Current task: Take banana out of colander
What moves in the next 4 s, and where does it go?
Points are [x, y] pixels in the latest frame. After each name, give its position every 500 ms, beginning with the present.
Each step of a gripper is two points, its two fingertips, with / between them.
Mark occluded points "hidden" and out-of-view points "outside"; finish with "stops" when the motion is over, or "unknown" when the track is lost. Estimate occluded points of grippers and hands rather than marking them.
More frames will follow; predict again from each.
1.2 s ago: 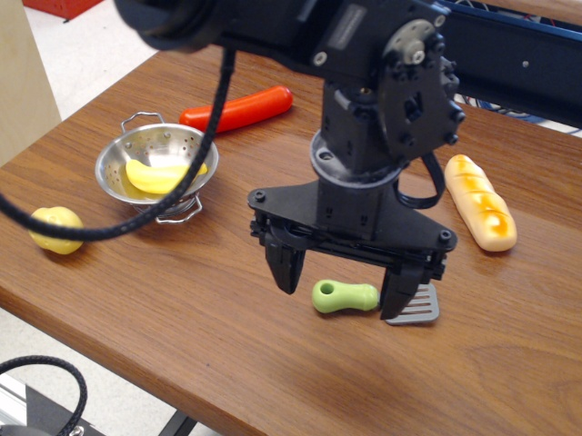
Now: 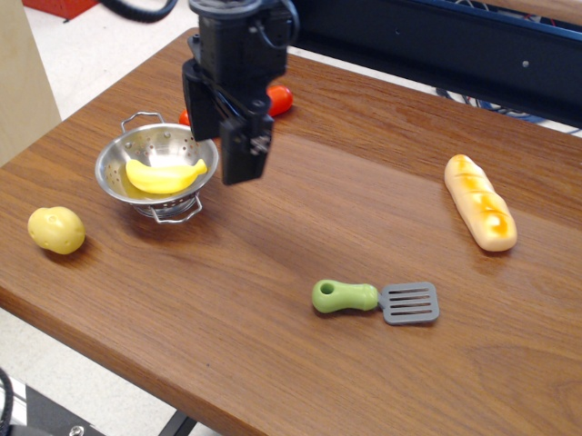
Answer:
yellow toy banana: [165, 178] [165, 178] [164, 180] [163, 182] [162, 183] [194, 135] [283, 136] [345, 156] [371, 161]
black robot gripper: [203, 139]/[236, 183] [175, 124]/[192, 159] [166, 137]/[178, 167] [162, 158]/[173, 183] [157, 178]/[167, 199] [192, 139]/[207, 154] [282, 141]/[306, 152] [339, 160]/[368, 170] [356, 164]/[400, 179]

